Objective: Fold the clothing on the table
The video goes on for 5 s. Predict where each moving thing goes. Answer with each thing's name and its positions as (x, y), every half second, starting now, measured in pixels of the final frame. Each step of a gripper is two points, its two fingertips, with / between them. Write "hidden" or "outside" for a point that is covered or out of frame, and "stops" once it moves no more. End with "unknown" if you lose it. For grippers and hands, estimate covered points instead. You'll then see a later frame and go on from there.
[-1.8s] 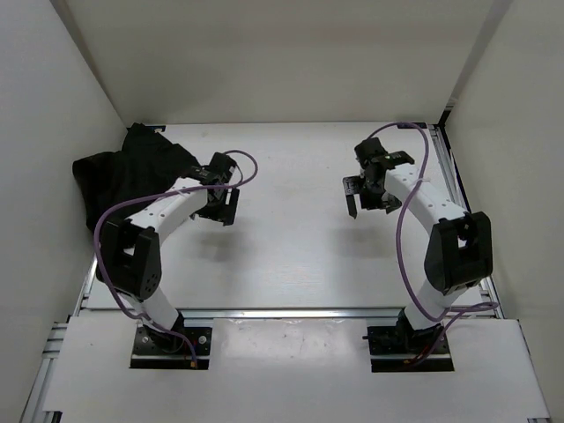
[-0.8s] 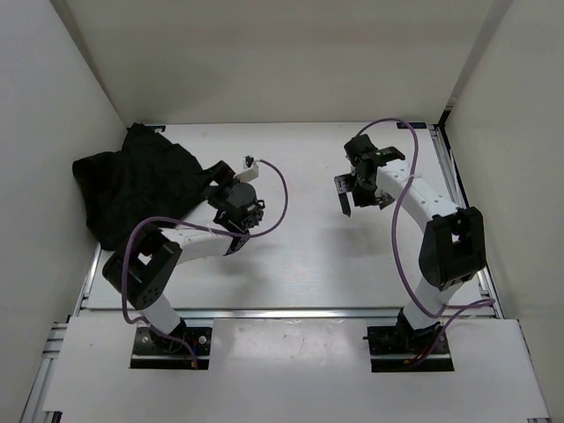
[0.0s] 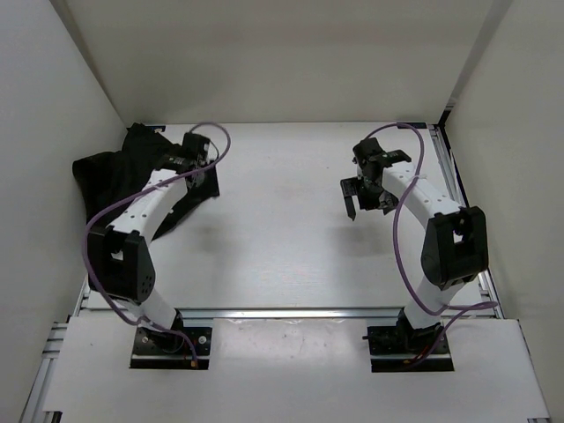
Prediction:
black pleated skirt: (142, 184) (142, 184) (140, 184) (141, 181) (207, 184) (315, 190) (398, 196) (355, 211) (314, 232) stops
robot's left gripper: (199, 197)/(214, 195) (188, 205)/(212, 199) (179, 202)/(199, 197) (189, 208)/(189, 208) (268, 124)/(272, 124) (247, 193)/(256, 190) (251, 200)/(260, 197) (241, 205)/(249, 202) (242, 206)/(251, 203) (243, 222)/(253, 219) (232, 231)/(244, 229)
robot's right gripper: (354, 218)/(383, 213) (352, 225)/(381, 220) (353, 233)/(382, 230) (361, 238)/(391, 237) (360, 236)/(390, 237) (358, 227)/(388, 227) (376, 220)/(403, 223) (325, 198)/(325, 198) (358, 202)/(363, 205) (349, 203)/(376, 209) (315, 216)/(340, 219)

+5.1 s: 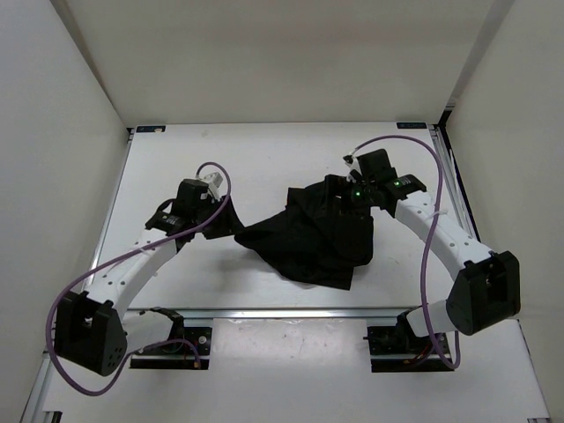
black pleated skirt: (315, 235) (315, 235) (315, 235) (317, 232) (318, 234) (318, 234) (318, 234) (319, 234) (312, 224) (294, 207) (278, 212)
robot's left gripper: (231, 231)/(244, 229) (233, 254)/(240, 253) (237, 243)/(237, 243) (237, 231)/(240, 230) (242, 224)/(249, 222) (234, 236)/(243, 235) (222, 229)/(234, 228) (236, 251)/(239, 251) (274, 149)/(274, 149) (248, 194)/(248, 194) (214, 235)/(214, 235)
robot's right gripper: (316, 215)/(341, 218) (306, 200)/(331, 202) (297, 219)/(322, 213) (338, 184)/(338, 184) (366, 188)/(395, 187) (316, 207)/(340, 203) (313, 210)/(337, 206) (314, 208)/(337, 204) (319, 212)/(340, 209) (333, 233)/(351, 233) (316, 201)/(332, 200)

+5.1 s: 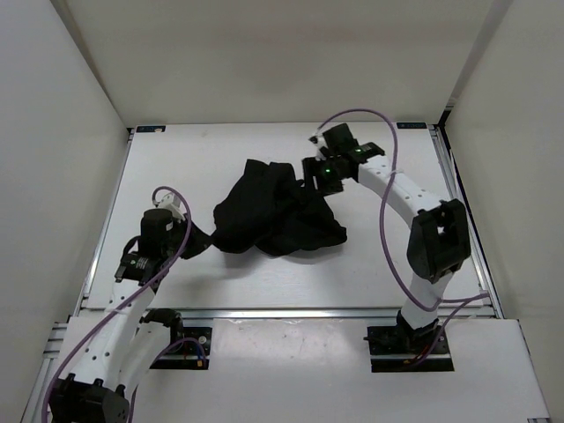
black pleated skirt: (276, 212) (276, 212) (276, 212) (285, 217) (300, 223) (300, 224) (300, 224) (300, 224) (300, 223) (300, 193) (288, 211)
robot's left gripper: (213, 239)/(213, 239) (218, 232)/(218, 232) (220, 229)/(220, 229) (218, 222)/(218, 222) (214, 221)/(214, 221) (211, 220)/(211, 220) (212, 220)/(212, 220) (212, 222)/(212, 222) (213, 223)/(213, 223) (217, 164)/(217, 164) (202, 154)/(202, 154)
robot's right gripper: (303, 198)/(319, 196) (266, 231)/(279, 227) (258, 230)/(271, 225) (297, 236)/(307, 232) (352, 231)/(365, 229) (333, 223)/(345, 220) (310, 233)/(320, 230) (315, 238)/(326, 235) (322, 243)/(322, 243) (346, 145)/(346, 145) (364, 176)/(364, 176)

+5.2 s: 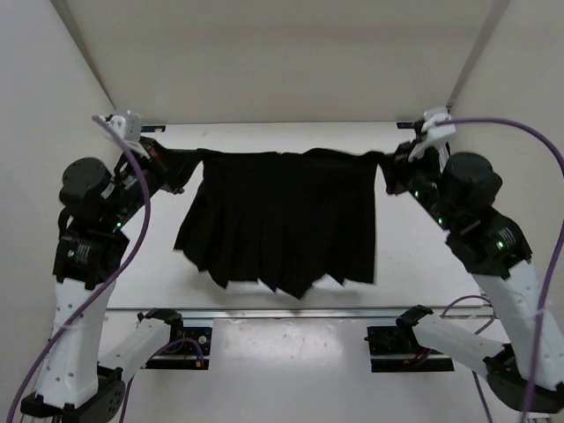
black pleated skirt: (283, 218) (300, 156) (310, 131) (298, 202) (298, 204) (298, 204) (298, 204) (299, 204) (298, 204) (297, 194) (297, 189)
robot's left gripper: (201, 149)/(201, 149) (247, 123)/(247, 123) (245, 167)/(245, 167) (228, 241)/(237, 236) (232, 217)/(242, 211) (235, 252)/(245, 246) (246, 252)/(256, 245) (260, 257)/(260, 257) (255, 256)/(255, 256) (245, 225)/(245, 225) (241, 225)/(241, 225)
robot's right gripper: (377, 154)/(377, 154) (381, 121)/(381, 121) (380, 168)/(380, 168) (372, 230)/(384, 232) (362, 217)/(373, 219) (374, 236)/(386, 239) (372, 245)/(383, 248) (370, 246)/(381, 249) (363, 243)/(372, 247) (353, 201)/(353, 201) (355, 226)/(355, 226)

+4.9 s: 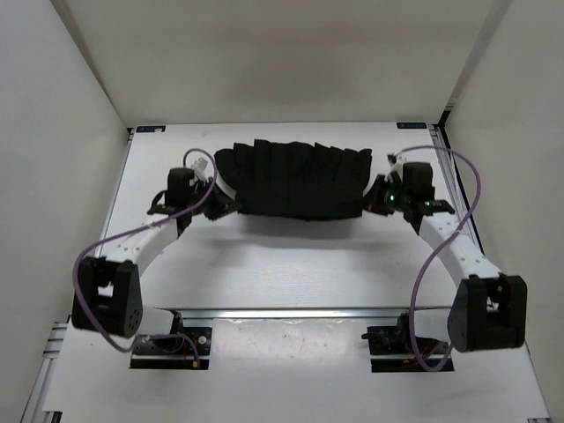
black pleated skirt: (297, 180) (298, 218) (296, 215) (295, 209) stops
robot's left gripper: (241, 206)/(241, 206) (234, 231)/(234, 231) (242, 204)/(242, 204) (246, 198)/(248, 196) (229, 162)/(234, 154) (234, 203)/(245, 200) (237, 205)/(249, 206) (239, 207)/(248, 208) (234, 212)/(246, 213) (242, 218)/(242, 218) (241, 221)/(241, 221)
robot's right gripper: (356, 203)/(356, 203) (362, 245)/(362, 245) (360, 207)/(360, 207) (359, 189)/(361, 190) (356, 163)/(363, 166) (329, 189)/(336, 191) (337, 195)/(345, 198) (348, 189)/(356, 192) (346, 191)/(354, 194) (353, 195)/(357, 196) (361, 207)/(361, 207)

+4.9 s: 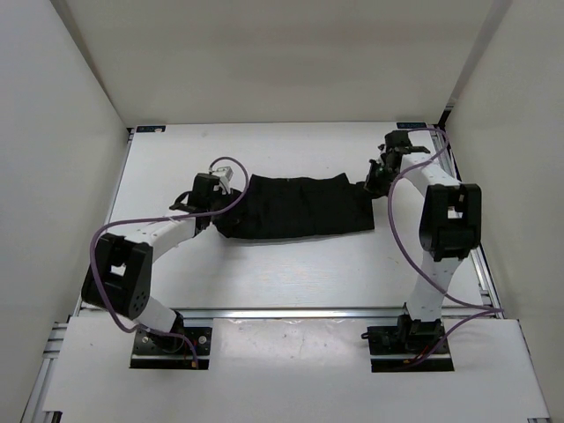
black pleated skirt: (296, 208) (291, 213) (278, 221) (271, 228) (271, 228) (271, 228) (272, 228) (279, 225) (283, 218) (281, 214) (291, 210)
robot's left gripper: (241, 218)/(241, 218) (236, 222)/(236, 222) (221, 233)/(221, 233) (205, 235)/(217, 229) (189, 257)/(202, 247) (193, 279)/(211, 264) (203, 268)/(218, 252) (223, 252)/(238, 239) (227, 236)/(227, 236) (232, 217)/(232, 217) (284, 193)/(284, 193)
robot's right gripper: (360, 199)/(360, 199) (360, 212)/(360, 212) (363, 213)/(363, 213) (347, 209)/(350, 210) (317, 208)/(321, 208) (324, 215)/(326, 216) (326, 219)/(328, 219) (336, 216)/(338, 217) (345, 213)/(347, 214) (347, 215)/(349, 216) (323, 224)/(325, 224)

